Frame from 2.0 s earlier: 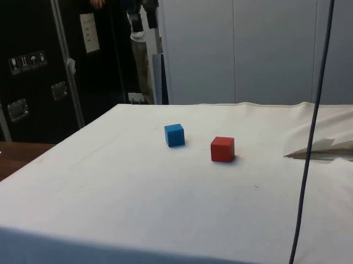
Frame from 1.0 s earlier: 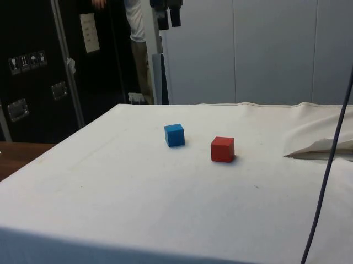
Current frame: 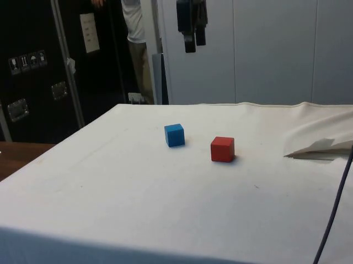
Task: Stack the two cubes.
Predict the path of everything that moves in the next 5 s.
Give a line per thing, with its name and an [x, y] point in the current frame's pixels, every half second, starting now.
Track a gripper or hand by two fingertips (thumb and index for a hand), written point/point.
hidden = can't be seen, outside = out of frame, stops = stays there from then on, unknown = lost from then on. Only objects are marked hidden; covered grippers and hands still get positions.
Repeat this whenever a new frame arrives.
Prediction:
robot gripper: [190, 52]/[201, 45] [203, 72]/[214, 62] [208, 83]/[219, 72] [211, 90]/[222, 80] [215, 98]/[224, 88] [217, 107]/[226, 96] [216, 123]/[226, 110] [217, 130]/[226, 116] [218, 137]/[226, 124] [220, 145]/[227, 133] [222, 153]/[228, 142]
bystander's hand: [104, 2]/[101, 7] [100, 3]/[95, 8] [100, 4]/[95, 9] [101, 6]/[96, 11] [102, 8]/[97, 13] outside outside outside outside outside outside

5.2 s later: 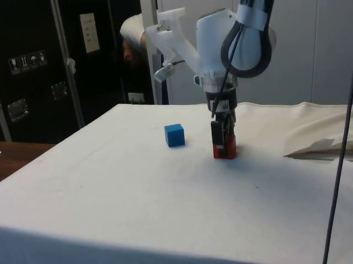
red cube: [224, 147] [223, 143] [220, 135] [215, 121] [210, 109] [205, 105] [201, 101] [196, 97] [190, 100] [183, 103] [177, 107]
robot gripper: [223, 156]/[228, 145] [221, 153]/[226, 142] [218, 146]/[223, 135] [213, 133]/[218, 122] [207, 120]/[213, 111] [202, 116]/[209, 107] [198, 112]/[204, 104] [194, 108]/[200, 100] [187, 111]/[193, 103] [180, 114]/[187, 106] [174, 118]/[181, 110]
bystander's hand: outside outside outside outside outside outside outside [129, 42]/[124, 46] [118, 24]/[114, 28] [107, 6]/[103, 11] [103, 3]/[100, 6]

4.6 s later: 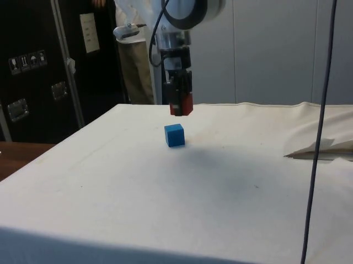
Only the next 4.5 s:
red cube: [181, 104] [175, 108] [169, 113] [172, 115] [172, 117] [171, 120] stops
robot gripper: [178, 115]/[185, 107] [172, 119]/[180, 111] [167, 123]/[174, 114] [169, 125]/[176, 116] [169, 127]/[177, 119] [168, 130]/[176, 121] [166, 130]/[178, 117] [163, 126]/[177, 112] [159, 111]/[173, 100] [156, 97]/[169, 89]

